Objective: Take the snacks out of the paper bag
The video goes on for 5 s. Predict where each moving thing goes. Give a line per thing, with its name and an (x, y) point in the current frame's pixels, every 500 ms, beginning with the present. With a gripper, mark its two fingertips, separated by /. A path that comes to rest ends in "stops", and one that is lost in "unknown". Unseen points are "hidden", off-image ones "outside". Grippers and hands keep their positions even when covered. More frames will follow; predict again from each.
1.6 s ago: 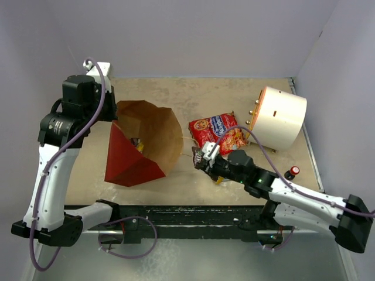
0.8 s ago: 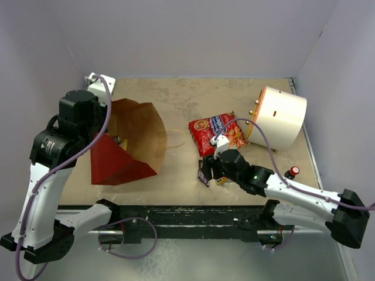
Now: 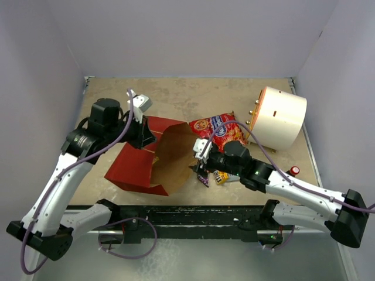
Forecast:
red paper bag: (155, 156) (151, 156) (149, 157) (147, 163) (140, 166) (146, 158) (153, 152) (160, 156) (161, 160) (160, 159) (155, 157)
yellow candy packet: (155, 160) (149, 164) (144, 168) (144, 171) (143, 174) (146, 164) (149, 155) hidden hidden hidden hidden
brown candy packet: hidden hidden (142, 158) (144, 161) (146, 165) (148, 155) (151, 146) hidden hidden hidden hidden
silver snack packet: hidden hidden (124, 173) (120, 173) (118, 172) (129, 170) (138, 168) (136, 162) hidden hidden (129, 162)
dark purple M&M's packet: hidden hidden (126, 173) (122, 171) (120, 169) hidden hidden (138, 158) hidden hidden (131, 159)
robot's left gripper: (157, 139)/(157, 139) (131, 151)/(131, 151) (137, 146)/(137, 146) (139, 136)/(139, 136) (145, 126)/(145, 126) (143, 121)/(143, 121) (144, 111)/(144, 111) (156, 118)/(156, 118) (160, 121)/(160, 121) (160, 123)/(160, 123) (150, 123)/(150, 123)
robot's right gripper: (189, 166)/(195, 148) (193, 185)/(190, 164) (188, 161)/(193, 139) (169, 161)/(169, 144) (167, 170)/(166, 150) (152, 171)/(148, 152) (146, 182)/(141, 166) (140, 181)/(136, 165) (158, 176)/(155, 159) (154, 167)/(153, 158) (152, 160)/(152, 160)

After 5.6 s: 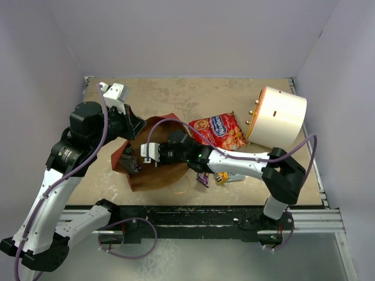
red paper bag: (152, 155) (150, 151) (148, 160) (145, 159) (145, 157) (146, 155) (146, 153) (145, 146) (143, 144) (141, 143) (139, 146)
yellow candy packet: hidden hidden (142, 167) hidden hidden (144, 169) (157, 158) (187, 137) (202, 161) (211, 168) (214, 176)
robot's left gripper: (146, 121)/(146, 121) (151, 124)/(151, 124) (153, 127)/(153, 127) (154, 128)/(154, 128) (154, 128)/(154, 128) (147, 126)/(147, 126) (144, 124)/(144, 124) (138, 124)/(138, 124) (130, 127)/(130, 127) (126, 121)/(126, 121) (119, 118)/(119, 118)
robot's right gripper: (151, 155)/(151, 154) (155, 161)/(156, 147) (155, 164)/(155, 151) (152, 167)/(152, 156) (150, 165)/(150, 159) (154, 159)/(154, 159) (165, 152)/(165, 152) (200, 132)/(200, 132) (220, 150)/(220, 150) (215, 164)/(215, 164) (213, 163)/(211, 158)

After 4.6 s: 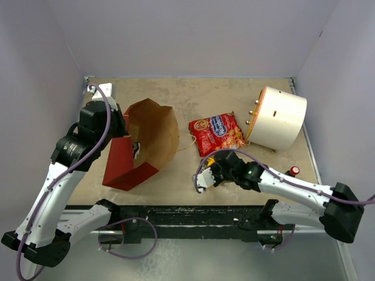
red paper bag: (141, 143) (139, 146) (119, 128) (112, 125) (140, 144) (136, 164) (132, 168) (143, 161) (142, 156) (138, 160) (137, 161)
yellow candy packet: (212, 168) (214, 177) stops
brown candy packet: (135, 150) (132, 150) hidden hidden (142, 148) (137, 160) (134, 162) hidden hidden hidden hidden
robot's left gripper: (126, 121)/(126, 121) (117, 117)/(117, 117) (88, 109)/(88, 109) (109, 96)/(109, 96) (146, 127)/(146, 127) (130, 144)/(130, 144) (136, 148)/(136, 148) (147, 141)/(147, 141) (148, 142)/(148, 142) (143, 141)/(143, 141) (147, 142)/(147, 142)
robot's right gripper: (213, 164)/(213, 164) (213, 162)/(211, 155) (208, 152)/(209, 143) (198, 147)/(205, 134) (192, 150)/(203, 136) (174, 178)/(171, 158) (161, 184)/(156, 164) (179, 176)/(179, 156) (154, 181)/(150, 164) (137, 175)/(132, 160) (136, 168)/(131, 153)

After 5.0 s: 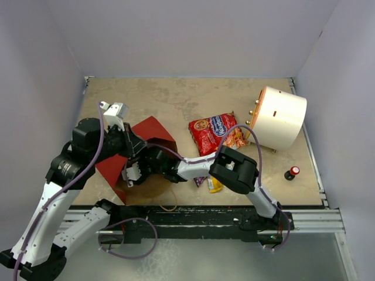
red paper bag: (137, 161) (138, 161) (139, 162) (139, 163) (142, 161) (143, 159) (144, 157) (139, 168) (141, 163) (137, 165) (136, 165)
brown candy packet: hidden hidden hidden (135, 154) (166, 158) (200, 163) (229, 167) stops
robot's left gripper: (147, 142)/(147, 142) (151, 143)/(151, 143) (146, 142)/(146, 142) (142, 135)/(142, 135) (142, 139)/(142, 139) (142, 137)/(142, 137) (139, 140)/(139, 140) (135, 155)/(135, 155) (138, 153)/(138, 153) (136, 150)/(136, 150) (137, 146)/(137, 146)
robot's right gripper: (136, 167)/(131, 152) (134, 158)/(131, 145) (134, 153)/(134, 153) (145, 149)/(145, 149) (179, 158)/(179, 158) (220, 159)/(220, 159) (231, 164)/(232, 165) (221, 157)/(238, 158) (180, 174)/(184, 152) (136, 177)/(135, 163) (124, 178)/(124, 170)

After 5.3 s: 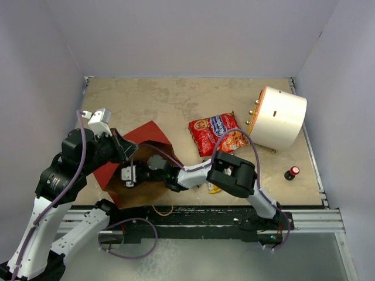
red paper bag: (137, 166) (137, 166) (140, 166) (142, 167) (142, 164) (142, 156) (143, 146) (144, 150) (145, 157) (144, 159) (144, 160)
silver snack packet: hidden hidden hidden hidden (141, 167) (157, 159) (192, 137) (214, 146) (219, 161) stops
robot's left gripper: (139, 145)/(139, 145) (148, 144)/(148, 144) (151, 143)/(151, 143) (143, 144)/(143, 144) (141, 138)/(141, 138) (145, 131)/(145, 131) (142, 131)/(142, 131) (138, 129)/(138, 129) stops
robot's right gripper: (120, 178)/(120, 167) (115, 177)/(115, 160) (107, 173)/(108, 161) (122, 164)/(122, 163) (135, 165)/(135, 164) (160, 163)/(160, 162) (206, 123)/(207, 122) (216, 146)/(217, 146) (221, 159)/(226, 160) (214, 150)/(232, 148) (163, 154)/(170, 131)

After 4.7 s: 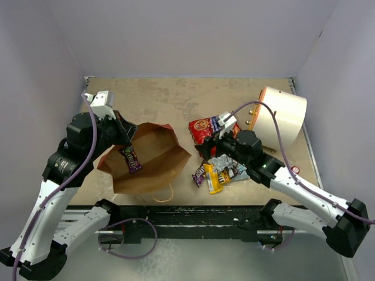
red paper bag: (144, 159) (143, 160) (143, 161) (145, 161) (149, 158) (146, 154) (143, 152) (140, 155) (140, 156) (145, 149) (146, 142)
dark purple M&M's packet: (131, 159) (129, 159) (128, 160) (129, 161) (133, 162) hidden (131, 156) (140, 149) (162, 126) (189, 94) (203, 88)
robot's left gripper: (137, 126)/(137, 126) (137, 127)/(137, 127) (137, 123)/(137, 123) (142, 124)/(142, 124) (152, 122)/(152, 122) (154, 125)/(154, 125) (142, 124)/(142, 124) (135, 120)/(135, 120) (139, 118)/(139, 118) (152, 105)/(152, 105) (135, 104)/(135, 104)
robot's right gripper: (195, 145)/(210, 134) (141, 174)/(141, 149) (128, 170)/(127, 156) (128, 170)/(133, 154) (123, 159)/(131, 143) (124, 157)/(127, 152) (126, 151)/(127, 149) (142, 156)/(142, 154) (163, 126)/(163, 124) (204, 89)/(205, 89) (211, 88)/(212, 87)

